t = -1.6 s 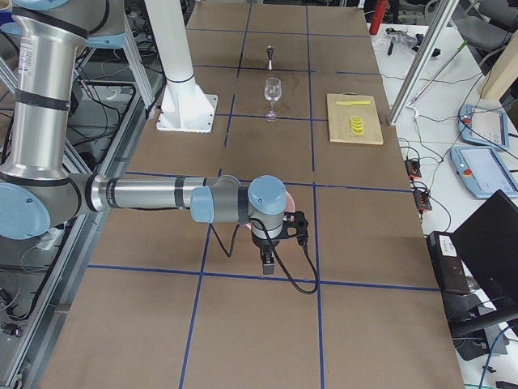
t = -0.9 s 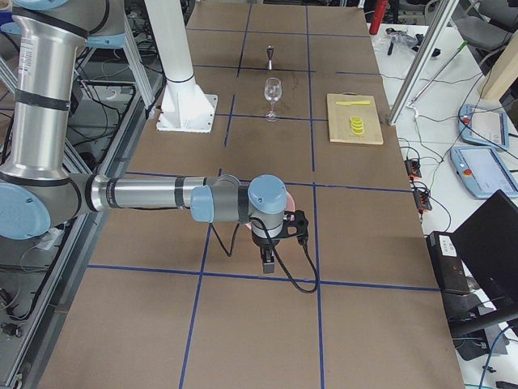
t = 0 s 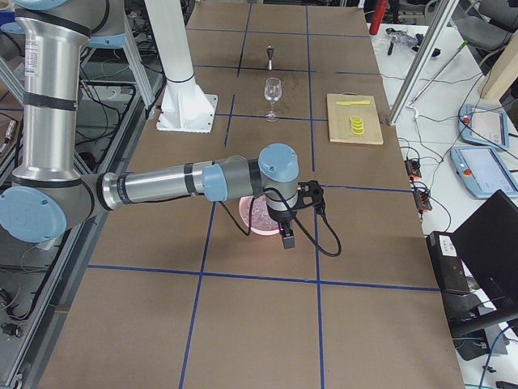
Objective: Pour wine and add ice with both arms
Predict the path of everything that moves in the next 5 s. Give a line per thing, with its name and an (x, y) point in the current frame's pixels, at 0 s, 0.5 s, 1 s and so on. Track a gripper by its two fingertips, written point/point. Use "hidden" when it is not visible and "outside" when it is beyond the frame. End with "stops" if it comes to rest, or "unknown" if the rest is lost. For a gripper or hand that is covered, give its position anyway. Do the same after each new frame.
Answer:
robot's left gripper: outside outside outside outside/(292, 1) (295, 15)/(289, 21) (285, 33)/(281, 40) (275, 41)/(271, 49) (272, 46)/(268, 54) (271, 53)/(267, 62) (270, 57)/(268, 66) (271, 60)/(269, 66)
robot's right gripper: (281, 218)/(287, 245) (284, 212)/(292, 239) (286, 209)/(294, 235) (286, 209)/(294, 236) (285, 210)/(293, 236) stops

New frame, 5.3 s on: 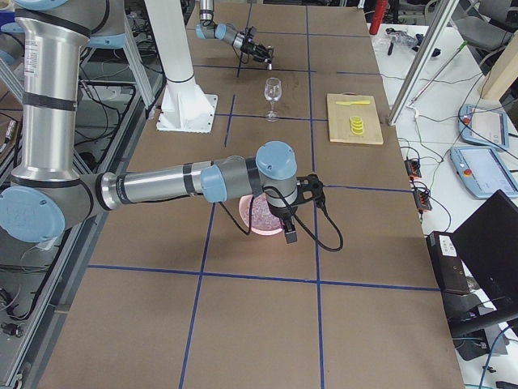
steel jigger: (270, 58) (270, 58) (270, 58) (270, 55) (271, 52) (272, 51) (274, 53) (275, 60) (277, 66) (278, 69) (278, 70)
robot's left gripper: (271, 61)/(270, 65) (271, 61)/(270, 65) (271, 62)/(270, 65) (272, 61)/(271, 63) (272, 56)/(271, 58) (274, 55)/(273, 57) (276, 58)/(274, 60) (279, 66)/(277, 69) (280, 73)/(278, 76) stops

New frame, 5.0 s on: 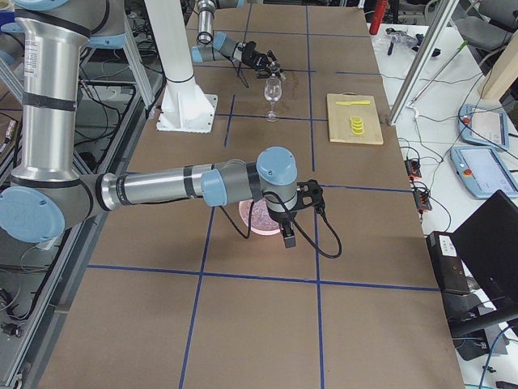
steel jigger: (278, 70) (279, 68) (279, 66) (280, 66) (281, 65) (281, 64) (281, 62) (283, 58) (284, 53) (280, 43) (275, 34)
robot's left gripper: (282, 75)/(280, 79) (283, 72)/(281, 76) (284, 68)/(283, 73) (284, 68)/(283, 72) (284, 67)/(283, 71) (284, 67)/(283, 71) (285, 65)/(284, 69) (287, 59)/(286, 63) (288, 55)/(287, 59) (285, 48)/(283, 52) (278, 36)/(277, 40)

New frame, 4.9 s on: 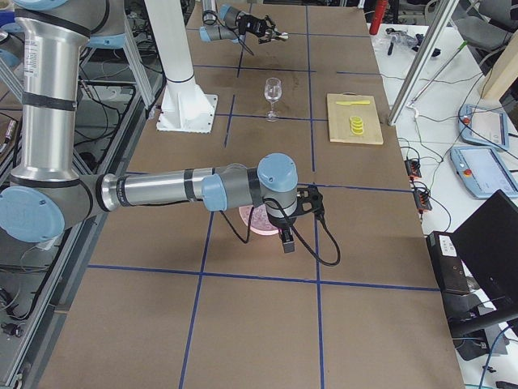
steel jigger: (277, 36) (271, 29) (270, 30) (270, 39) (270, 48) (271, 52) (272, 53) stops
robot's left gripper: (280, 39)/(279, 43) (274, 32)/(272, 36) (272, 36)/(270, 38) (272, 43)/(270, 45) (271, 53)/(269, 55) (273, 57)/(271, 59) (274, 59)/(272, 60) stops

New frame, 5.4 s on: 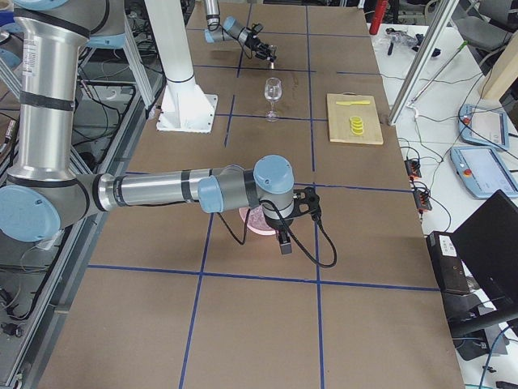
robot's left gripper: (274, 62)/(272, 64) (275, 58)/(269, 64) (278, 51)/(272, 58) (286, 42)/(280, 49) (303, 30)/(295, 38) (318, 5)/(311, 15) outside outside outside stops
robot's right gripper: (279, 222)/(285, 249) (279, 222)/(285, 249) (279, 221)/(285, 248) (279, 220)/(286, 247) (279, 220)/(286, 247) (279, 220)/(286, 247) (279, 221)/(285, 248) (279, 221)/(285, 248) (280, 218)/(287, 245) (281, 200)/(285, 226) (274, 191)/(279, 214)

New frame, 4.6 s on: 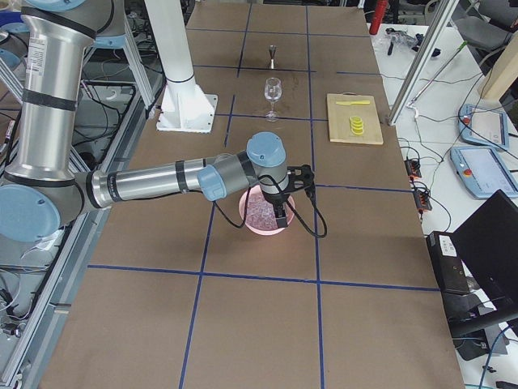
clear ice cube: (268, 217) (268, 217) (268, 217) (268, 217) (268, 217) (268, 217) (268, 213) (268, 204) (281, 168) (289, 131) (282, 100)
robot's right gripper: (280, 198)/(283, 224) (274, 191)/(278, 213) (267, 196)/(273, 214) (264, 200)/(270, 214) (263, 206)/(269, 218) (264, 208)/(268, 218) (264, 208)/(268, 217) (265, 201)/(268, 207) (276, 172)/(279, 178) (291, 118)/(293, 123) (282, 84)/(283, 89)

